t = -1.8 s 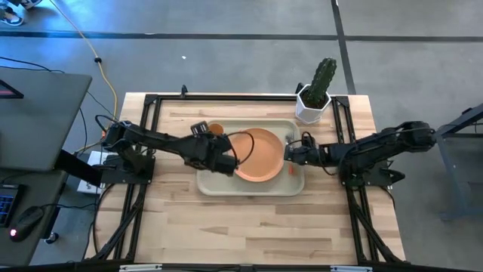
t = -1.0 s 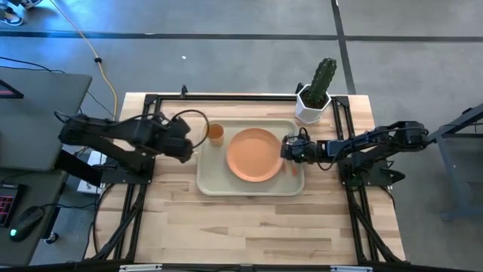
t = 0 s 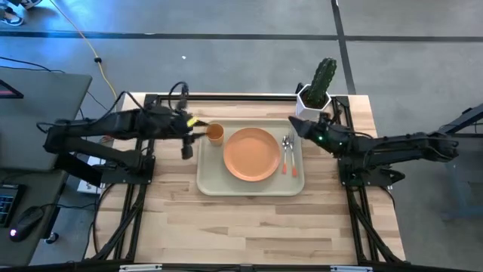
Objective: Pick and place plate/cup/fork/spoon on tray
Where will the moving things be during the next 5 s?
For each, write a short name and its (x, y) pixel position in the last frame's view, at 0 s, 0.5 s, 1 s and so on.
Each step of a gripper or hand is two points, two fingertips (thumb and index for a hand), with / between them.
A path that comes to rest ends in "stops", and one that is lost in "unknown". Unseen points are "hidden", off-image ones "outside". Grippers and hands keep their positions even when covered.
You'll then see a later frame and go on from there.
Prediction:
robot's left gripper: (207, 124)/(209, 131) (232, 132)/(231, 136) (220, 131)/(220, 131) (213, 137)/(213, 137) (211, 136)/(211, 136) (214, 139)/(214, 139) (205, 113)/(205, 113) (205, 114)/(205, 114) (209, 120)/(209, 120) (207, 120)/(207, 120) (207, 114)/(207, 114)
robot's right gripper: (289, 117)/(291, 118) (259, 131)/(262, 126) (279, 130)/(279, 129) (296, 126)/(296, 126) (291, 143)/(291, 143) (303, 129)/(303, 129) (291, 138)/(291, 138) (306, 126)/(306, 126) (319, 129)/(319, 129) (292, 133)/(292, 133) (261, 117)/(261, 117)

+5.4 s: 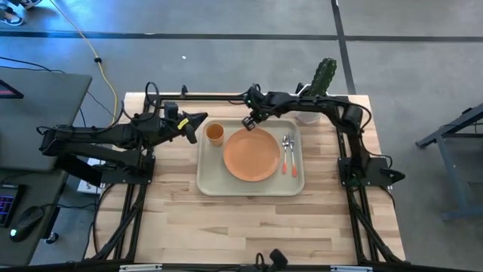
pale green tray: (251, 157) (251, 157) (247, 173) stops
orange plate: (252, 154) (252, 155) (248, 169) stops
small orange cup: (215, 134) (215, 134) (211, 148) stops
orange-handled spoon: (285, 155) (285, 155) (283, 170) stops
orange-handled fork: (293, 155) (293, 156) (291, 172) stops
robot's left gripper: (207, 113)/(207, 113) (208, 115)/(208, 115) (208, 115)/(208, 115) (202, 115)/(202, 115) (202, 123)/(202, 123) (199, 135)/(199, 135) (190, 133)/(190, 133) (188, 135)/(188, 135) (184, 147)/(184, 147) (189, 153)/(189, 153) (190, 158)/(190, 158)
robot's right gripper: (255, 117)/(255, 117) (260, 118)/(260, 118) (258, 131)/(258, 131) (260, 120)/(260, 120) (287, 136)/(287, 136) (307, 141)/(307, 141) (313, 132)/(313, 132) (312, 148)/(312, 148) (304, 156)/(304, 156) (308, 164)/(308, 164) (309, 167)/(309, 167)

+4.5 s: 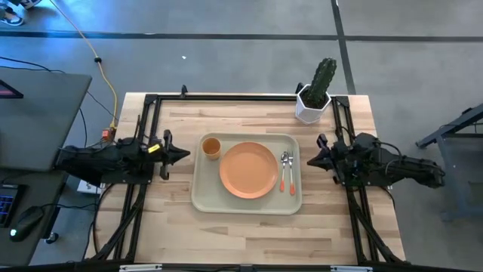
human hand: outside outside outside outside outside outside (1, 224)/(19, 209) (3, 225)/(23, 210) (4, 226)/(26, 209) stops

